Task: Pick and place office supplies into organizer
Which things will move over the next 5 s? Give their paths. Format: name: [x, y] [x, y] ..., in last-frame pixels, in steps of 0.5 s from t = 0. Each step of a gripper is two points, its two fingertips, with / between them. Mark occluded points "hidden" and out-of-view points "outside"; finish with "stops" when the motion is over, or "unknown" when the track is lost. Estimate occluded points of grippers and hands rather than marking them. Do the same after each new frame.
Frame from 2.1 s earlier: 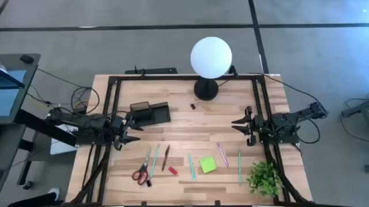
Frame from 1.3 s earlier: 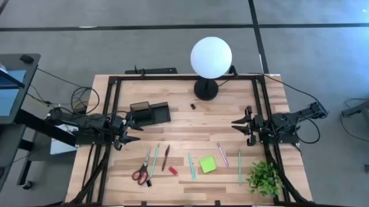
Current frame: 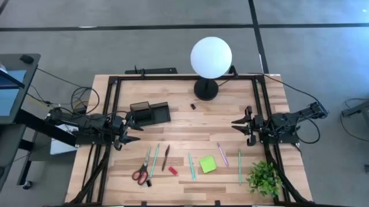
robot's left gripper: [143, 131]/[140, 139] [143, 131]/[140, 139] [143, 131]/[140, 139] [143, 131]/[140, 139] [144, 130]/[141, 137] [144, 128]/[141, 135] [148, 119]/[146, 128] [168, 142]/[167, 149] [160, 159]/[164, 165] [159, 160]/[164, 165] [163, 163]/[168, 168]
robot's right gripper: [231, 126]/[231, 123] [231, 126]/[231, 123] [231, 126]/[231, 123] [231, 126]/[231, 123] [231, 126]/[231, 123] [231, 126]/[231, 123] [235, 122]/[235, 118] [234, 118]/[234, 115] [233, 118]/[234, 115] [231, 121]/[232, 118] [231, 121]/[232, 118]

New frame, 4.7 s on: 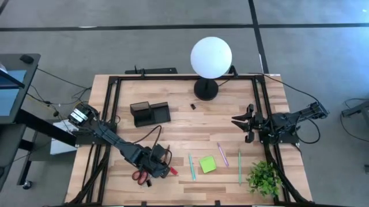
brown pen: [166, 158] [166, 158] [166, 158] [166, 158] [166, 158] hidden hidden hidden hidden [140, 112] [138, 124]
robot's left gripper: [162, 161]/[167, 167] [161, 162]/[166, 167] [162, 164]/[167, 169] [161, 163]/[166, 169] [160, 163]/[162, 164] [161, 161]/[162, 161] [148, 138]/[149, 139] [149, 119]/[149, 120] [130, 115]/[130, 115] [127, 118]/[127, 118] [128, 112]/[128, 112]

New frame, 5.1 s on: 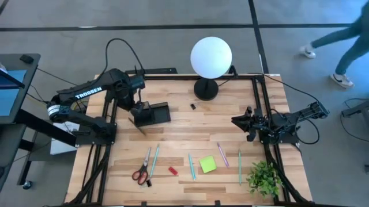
brown pen: [137, 126] [138, 139] hidden hidden hidden hidden hidden hidden hidden hidden hidden
robot's left gripper: [128, 111]/[128, 111] [140, 114]/[140, 114] [151, 146]/[151, 146] [149, 145]/[149, 145] [159, 143]/[159, 143] [161, 135]/[161, 135] [160, 137]/[160, 137] stops
robot's right gripper: [231, 121]/[231, 118] [231, 121]/[231, 119] [231, 122]/[231, 119] [232, 125]/[232, 122] [229, 127]/[228, 124] [210, 146]/[210, 144] [218, 149]/[220, 147] [223, 149]/[225, 147] [221, 153]/[224, 152] [219, 152]/[222, 150] [219, 151]/[220, 150]

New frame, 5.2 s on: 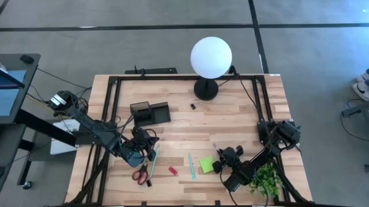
purple pen: [220, 154] [207, 143] [193, 133] [167, 121] [143, 104] [135, 95] [134, 98] [134, 99] [133, 103] [132, 105] [131, 106]
robot's left gripper: [159, 138]/[159, 138] [159, 138]/[159, 138] [159, 134]/[159, 134] [141, 111]/[141, 111] [130, 102]/[130, 102] [126, 100]/[126, 100] [127, 101]/[127, 101] [128, 102]/[128, 102] [129, 102]/[129, 102] [130, 104]/[130, 105] [128, 99]/[133, 105]
robot's right gripper: [219, 151]/[219, 150] [210, 148]/[211, 147] [199, 133]/[200, 133] [167, 117]/[167, 116] [135, 102]/[136, 101] [135, 90]/[135, 89] [133, 97]/[133, 96] [133, 99]/[133, 98] [132, 103]/[132, 102] [131, 99]/[131, 98] [132, 103]/[132, 101]

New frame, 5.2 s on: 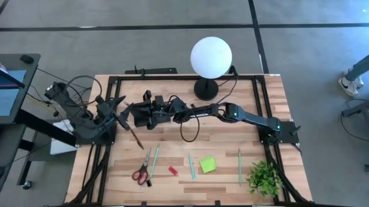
purple pen: [130, 107] [128, 105] [126, 103] [123, 103] [122, 103] [124, 105] hidden hidden hidden hidden hidden
robot's left gripper: [126, 96]/[134, 103] [133, 96]/[135, 97] [128, 92]/[129, 92] [119, 89]/[120, 90] [124, 96]/[124, 96] [125, 96]/[125, 96] [134, 96]/[135, 96] [142, 91]/[143, 91] [144, 90]/[147, 91] [145, 87]/[149, 89] [143, 101]/[146, 105]
robot's right gripper: [132, 106]/[132, 105] [131, 104]/[131, 102] [132, 100]/[132, 98] [146, 107]/[144, 106] [139, 132]/[139, 132] [166, 110]/[165, 109] [174, 85]/[174, 83] [175, 95]/[174, 93] [175, 101]/[174, 99] [184, 103]/[184, 101] [203, 116]/[203, 114]

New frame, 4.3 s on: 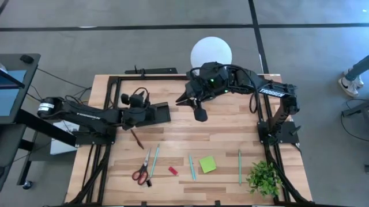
red-handled scissors: [142, 170] [142, 170] [142, 170] [142, 170] [142, 170] [142, 170] [142, 170] [142, 170] [142, 170] [139, 167] [133, 163]
robot's left gripper: [145, 91]/[149, 93] [138, 86]/[142, 88] [145, 117]/[148, 120] [152, 146]/[154, 150] [160, 159]/[162, 162] [160, 154]/[162, 158] [157, 147]/[160, 150] [160, 147]/[163, 149] [163, 151]/[166, 153] [161, 148]/[162, 149] [160, 138]/[160, 138]
robot's right gripper: [177, 105]/[177, 103] [200, 103]/[200, 101] [208, 134]/[208, 132] [208, 144]/[208, 142] [198, 158]/[198, 156] [191, 163]/[191, 161] stops

